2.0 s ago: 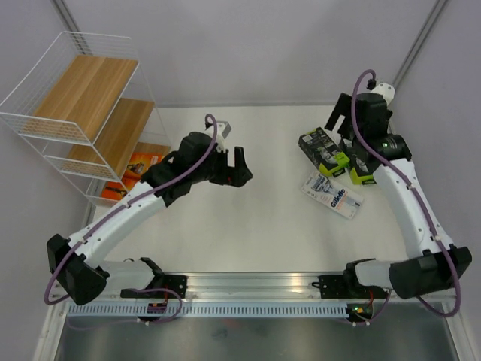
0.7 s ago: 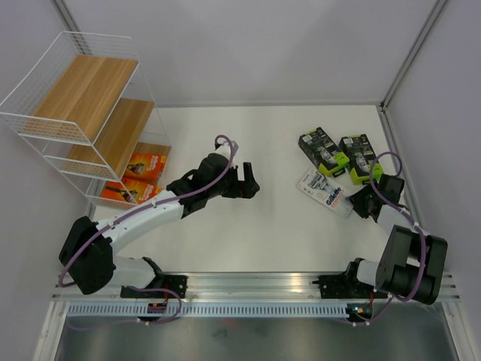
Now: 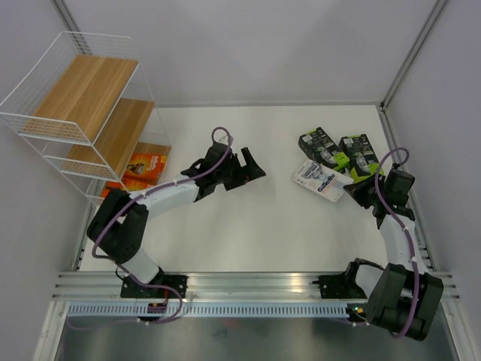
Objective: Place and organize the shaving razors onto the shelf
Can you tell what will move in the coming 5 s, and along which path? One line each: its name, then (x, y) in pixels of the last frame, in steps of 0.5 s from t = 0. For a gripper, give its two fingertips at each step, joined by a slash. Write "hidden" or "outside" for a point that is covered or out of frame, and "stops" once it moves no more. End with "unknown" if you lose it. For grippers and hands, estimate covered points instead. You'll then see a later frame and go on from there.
white Gillette razor blister pack: (321, 180) (307, 185) (298, 184) (293, 184) (246, 149) hidden (167, 113) (133, 125) (125, 129) stops
robot's left gripper: (246, 182)/(265, 175) (262, 186)/(274, 172) (270, 183)/(277, 173) (274, 172)/(274, 172) (238, 138)/(238, 138) (198, 123)/(199, 123) (183, 105)/(183, 105) (150, 114)/(150, 115) (140, 118)/(140, 118) (133, 114)/(133, 115) (128, 104)/(138, 118)
robot's right gripper: (345, 187)/(345, 187) (331, 194)/(331, 194) (321, 190)/(321, 190) (318, 189)/(322, 196) (324, 178)/(340, 194) (311, 179)/(328, 193) (309, 179)/(324, 193) (305, 180)/(320, 194) (296, 182)/(311, 195) stops

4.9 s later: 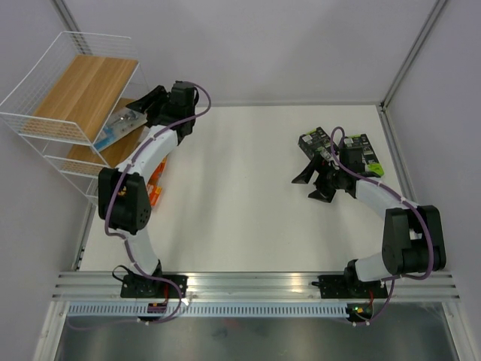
white Gillette razor blister pack: (120, 127) (129, 128) (116, 130) (114, 131) (114, 131) (114, 131) (113, 132) (113, 131) (110, 129) (106, 126) (105, 126)
robot's left gripper: (128, 106)/(136, 117) (150, 104)/(166, 118) (131, 109)/(152, 122) (153, 115)/(174, 122) (164, 134)/(164, 134) (146, 132)/(173, 135) (144, 121)/(172, 124) (142, 121)/(170, 126) (136, 118)/(163, 123) (132, 112)/(158, 119) (142, 110)/(167, 119)

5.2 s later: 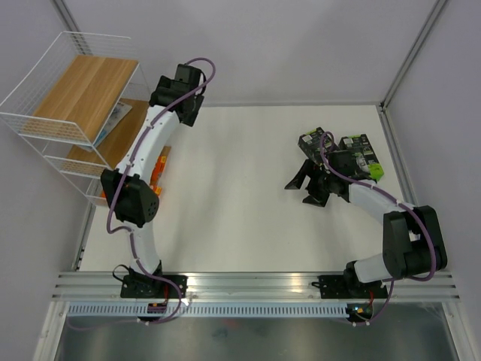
robot's left gripper: (155, 108)/(180, 119) (197, 127)/(223, 134) (220, 176)/(243, 175) (225, 184)/(247, 183) (229, 187)/(250, 186) stops
robot's right gripper: (286, 188)/(303, 200) (293, 170)/(312, 181) (345, 151)/(364, 167) (334, 141)/(353, 150) (334, 158)/(350, 173) (338, 174)/(346, 189) (343, 174)/(346, 185) (341, 170)/(344, 179) (340, 168)/(341, 175) (338, 168)/(338, 169) (341, 156)/(341, 156)

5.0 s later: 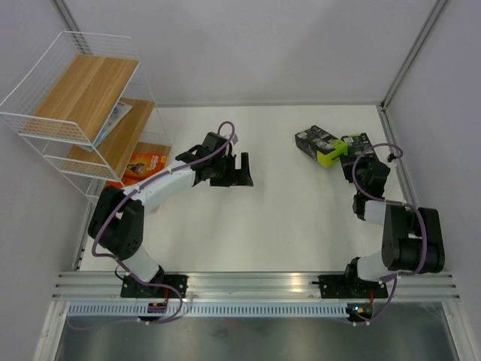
black and green razor box: (321, 146) (317, 155) (317, 157) (317, 157) (317, 157) (317, 157) (317, 157) (317, 157) (318, 154) (326, 153) (316, 162)
robot's left gripper: (230, 185)/(252, 185) (232, 176)/(253, 176) (236, 164)/(258, 165) (234, 171)/(256, 172) (234, 172)/(256, 172) (234, 172)/(256, 173) (234, 172)/(256, 173) (234, 173)/(256, 173) (234, 172)/(255, 173) (232, 169)/(254, 170) (230, 167)/(252, 168)
robot's right gripper: (341, 156)/(341, 156) (336, 152)/(336, 152) (325, 182)/(329, 188) (329, 183)/(333, 192) (327, 184)/(329, 191) (325, 181)/(325, 187) (325, 180)/(325, 183) (325, 181)/(325, 182) (329, 167)/(329, 167) (333, 133)/(333, 133) (314, 152)/(314, 152)

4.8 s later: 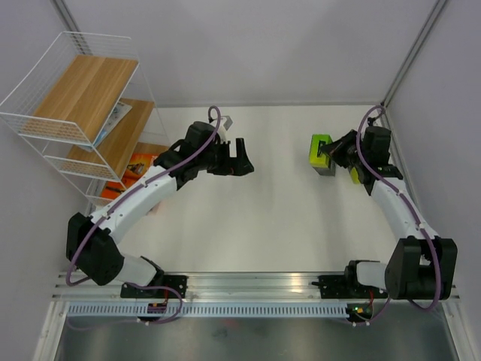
black and green razor box: (322, 155) (305, 174) (301, 186) (302, 189) (297, 172) (277, 165) (230, 192) (212, 201) stops
robot's left gripper: (231, 168)/(253, 169) (232, 167)/(254, 169) (237, 165)/(260, 169) (249, 164)/(273, 169) (246, 161)/(271, 165) (194, 153)/(219, 146) (167, 162)/(192, 152) (158, 167)/(183, 156) (162, 168)/(187, 158) (175, 161)/(201, 154) (192, 176)/(217, 174)
robot's right gripper: (322, 148)/(322, 148) (307, 160)/(307, 160) (303, 170)/(303, 170) (307, 173)/(307, 173) (306, 167)/(306, 167) (279, 149)/(279, 149) (219, 169)/(219, 169) (210, 183)/(210, 183) (201, 182)/(217, 180) (243, 159)/(265, 161) (294, 173)/(318, 180)

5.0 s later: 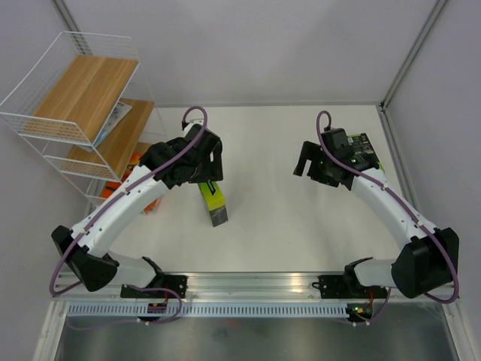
black and green razor box: (212, 200) (212, 200) (212, 200) (212, 200) (212, 194) (193, 135) (158, 73) (166, 156) (186, 217) (188, 220) (208, 213)
robot's left gripper: (192, 176)/(217, 174) (197, 181)/(218, 178) (200, 183)/(212, 181) (205, 183)/(207, 183) (208, 178)/(208, 178) (189, 106)/(189, 106) (133, 24)/(133, 24) outside (114, 38)/(114, 38) (163, 184)/(189, 176) (169, 238)/(188, 221)
robot's right gripper: (294, 173)/(318, 180) (289, 178)/(311, 184) (288, 179)/(310, 186) (286, 180)/(308, 186) (286, 181)/(308, 187) (283, 181)/(303, 187) (273, 172)/(293, 178) (272, 178)/(290, 184) (270, 179)/(287, 186) (234, 180)/(252, 179) (227, 216)/(246, 219)

